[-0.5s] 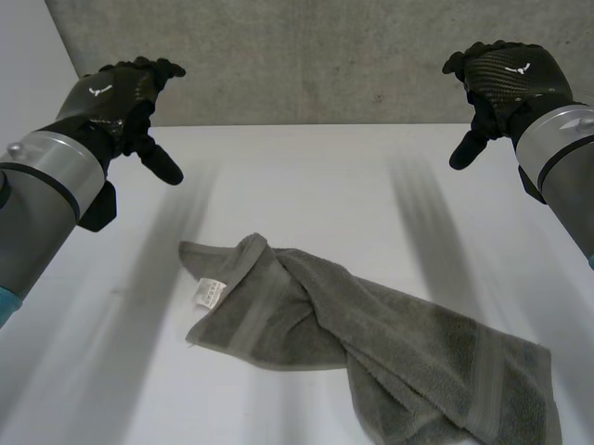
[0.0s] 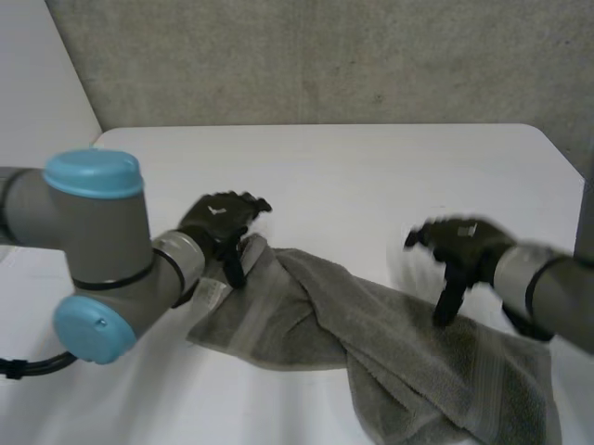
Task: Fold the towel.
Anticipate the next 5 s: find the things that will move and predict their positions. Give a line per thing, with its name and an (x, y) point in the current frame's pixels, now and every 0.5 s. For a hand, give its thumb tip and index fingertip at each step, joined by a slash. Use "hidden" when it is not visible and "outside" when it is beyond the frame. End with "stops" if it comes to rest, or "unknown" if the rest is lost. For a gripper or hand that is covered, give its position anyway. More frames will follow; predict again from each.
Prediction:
gray towel: (379, 337) (353, 294) (328, 251) (320, 253) (316, 265) (314, 273) (324, 226) (349, 168) (374, 200) (342, 119) (290, 221)
left robot hand: (239, 284)/(269, 210) (224, 265)/(251, 207) (209, 247)/(232, 204) (201, 238)/(223, 194) (195, 231)/(216, 181) (192, 230)/(214, 176) (204, 216)/(224, 155) (236, 207)/(253, 138) (274, 257)/(300, 192) (203, 128)/(214, 89) (207, 216)/(218, 185)
right robot hand: (440, 322)/(407, 246) (422, 307)/(395, 256) (404, 291)/(383, 266) (392, 280)/(369, 257) (380, 269)/(355, 244) (373, 262)/(350, 240) (392, 180)/(376, 158) (426, 71)/(412, 41) (444, 105)/(424, 73) (458, 89)/(442, 52) (384, 234)/(363, 198)

